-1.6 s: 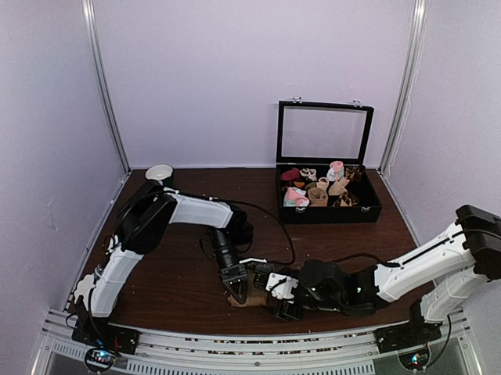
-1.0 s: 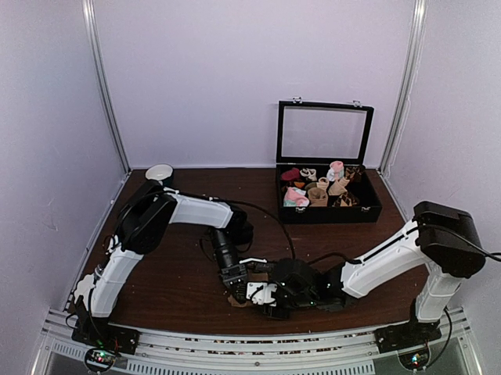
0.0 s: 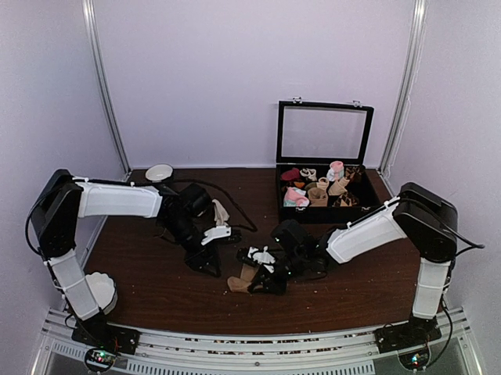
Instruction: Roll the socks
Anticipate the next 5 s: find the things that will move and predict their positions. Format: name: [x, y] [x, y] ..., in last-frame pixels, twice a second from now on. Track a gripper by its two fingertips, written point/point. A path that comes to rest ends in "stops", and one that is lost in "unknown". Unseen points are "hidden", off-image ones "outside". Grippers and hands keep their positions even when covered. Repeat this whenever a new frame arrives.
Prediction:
tan ribbed sock: [248, 280] [250, 278] [251, 276] [252, 275] [253, 276] [255, 275] [255, 279] [256, 279] [255, 285] [250, 290] [247, 291]
robot's left gripper: [220, 266]/[220, 276] [226, 271]/[226, 281] [218, 220]/[224, 244] [245, 262]/[239, 291] [247, 275]/[243, 293] [250, 280]/[249, 283] [250, 283]/[249, 286] [247, 286]/[246, 289] [248, 290]/[248, 292] [240, 304]/[240, 305] [240, 304]/[241, 304]
robot's right gripper: [250, 289]/[251, 287] [255, 289]/[255, 287] [255, 288]/[255, 286] [255, 284]/[255, 283] [256, 283]/[256, 283] [257, 282]/[259, 279] [269, 275]/[281, 261] [293, 258]/[312, 245] [284, 296]/[296, 269] [254, 305]/[256, 287] [252, 313]/[252, 297]

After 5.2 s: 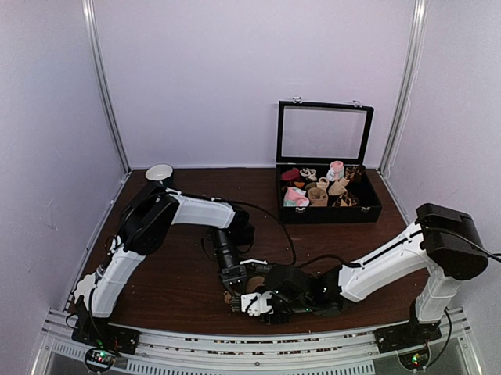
tan ribbed sock: [247, 291] [247, 289] [258, 279] [257, 276] [257, 276] [255, 280] stops
robot's left gripper: [240, 304]/[241, 304] [236, 296]/[242, 298] [215, 237]/[223, 258] [200, 215]/[212, 234] [245, 236]/[255, 252] [256, 257]/[260, 272] [256, 251]/[260, 270] [251, 249]/[255, 269] [225, 236]/[231, 257] [226, 261]/[224, 282] [243, 275]/[238, 295]
robot's right gripper: [250, 313]/[250, 299] [250, 300]/[250, 298] [261, 285]/[261, 284] [260, 283]/[260, 281] [260, 285]/[260, 284] [257, 290]/[257, 289] [258, 290]/[257, 289] [260, 290]/[260, 289] [258, 286]/[258, 285] stops

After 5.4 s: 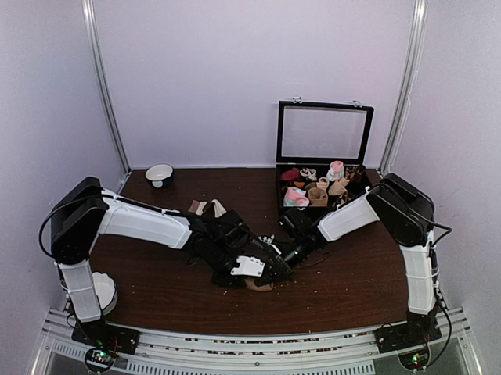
tan ribbed sock: [256, 280] [256, 268] [261, 248] [262, 250] [260, 239] [259, 232] [263, 224] [261, 220] [256, 222] [254, 227] [252, 232]
robot's left gripper: [246, 281]/[244, 285] [243, 269]/[242, 271] [245, 244]/[245, 245] [246, 245]/[244, 247] [248, 233]/[246, 235] [250, 232]/[241, 242] [250, 210]/[248, 222] [249, 210]/[251, 226] [244, 222]/[244, 223] [249, 231]/[248, 232] [244, 239]/[242, 240]
robot's right gripper: [260, 285]/[260, 285] [271, 281]/[278, 267] [287, 224]/[299, 203] [273, 233]/[270, 214] [264, 231]/[258, 221] [254, 226]/[253, 223] [267, 215]/[269, 214] [252, 217]/[254, 216] [247, 216]/[249, 215] [241, 230]/[255, 203] [252, 235]/[255, 197]

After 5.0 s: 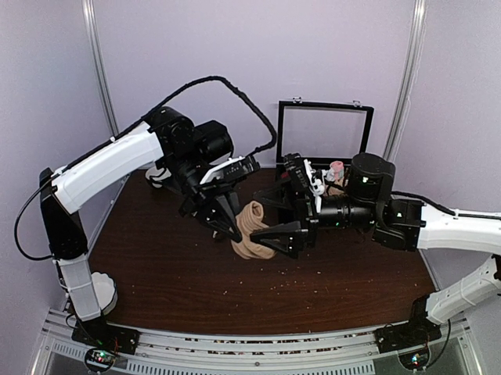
tan ribbed sock: [252, 233] [250, 228] [253, 205] [252, 181] [245, 178] [240, 184] [238, 186] [237, 186] [237, 187] [258, 181] [333, 162]
robot's left gripper: [244, 239]/[242, 240] [242, 244]/[232, 249] [247, 208]/[244, 229] [250, 191]/[252, 207] [249, 195]/[249, 198] [248, 209]/[246, 211] [244, 216]/[241, 218] [243, 219]/[240, 221] [243, 218]/[240, 219] [251, 207]/[231, 220] [201, 182]/[208, 197]
robot's right gripper: [251, 235]/[253, 196] [241, 234]/[240, 230] [255, 194]/[258, 192] [247, 177]/[249, 176] [238, 179]/[248, 177] [267, 173]/[287, 167] [233, 199]/[239, 174] [227, 211]/[230, 191] [231, 188]/[232, 178] [241, 180]/[242, 178] [332, 150]/[334, 149]

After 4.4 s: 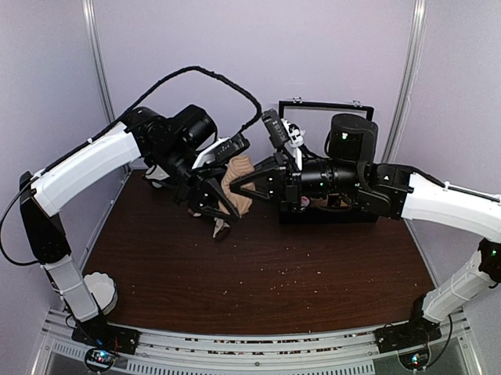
tan ribbed sock: [238, 186] [313, 167] [356, 167] [361, 181] [362, 185] [362, 187] [360, 186] [359, 186] hidden [359, 185] [359, 185]
robot's left gripper: [244, 216]/[238, 220] [218, 183]/[220, 198] [174, 181]/[185, 195] [175, 184]/[186, 197] [176, 176]/[186, 189] [175, 174]/[186, 188] [171, 168]/[183, 182] [154, 161]/[169, 178] [143, 180]/[160, 199] [155, 202]/[169, 217] [157, 202]/[172, 217]
robot's right gripper: [232, 183]/[232, 182] [306, 154]/[308, 153] [356, 155]/[359, 155] [364, 171]/[366, 172] [364, 179]/[366, 179] [362, 184]/[365, 184] [347, 181]/[370, 183] [354, 162]/[367, 164] [239, 179]/[258, 173] [214, 233]/[230, 228] [212, 227]/[228, 222]

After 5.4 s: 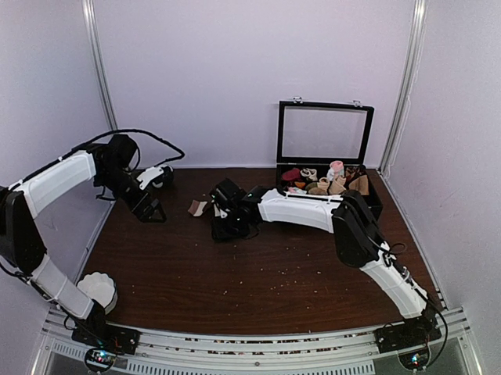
cream and brown striped sock: [214, 216] [214, 216] [230, 231] [238, 239] [238, 237] [230, 196] [221, 162] [227, 231] [229, 252] stops
robot's left gripper: [152, 204]/[165, 220] [172, 204]/[182, 213] [195, 201]/[203, 207] [198, 222]/[206, 225] [205, 227]/[205, 227] [201, 166]/[202, 167] [220, 191]/[220, 191] [231, 274]/[230, 282] [198, 225]/[202, 253] [163, 217]/[175, 242] [184, 219]/[197, 238]
robot's right gripper: [214, 236]/[229, 234] [224, 239]/[224, 239] [262, 260]/[262, 260] [270, 268]/[273, 267] [270, 254]/[282, 252] [299, 212]/[327, 212] [298, 209]/[324, 207] [303, 226]/[327, 218] [289, 254]/[314, 234] [259, 259]/[283, 237] [244, 302]/[251, 276]

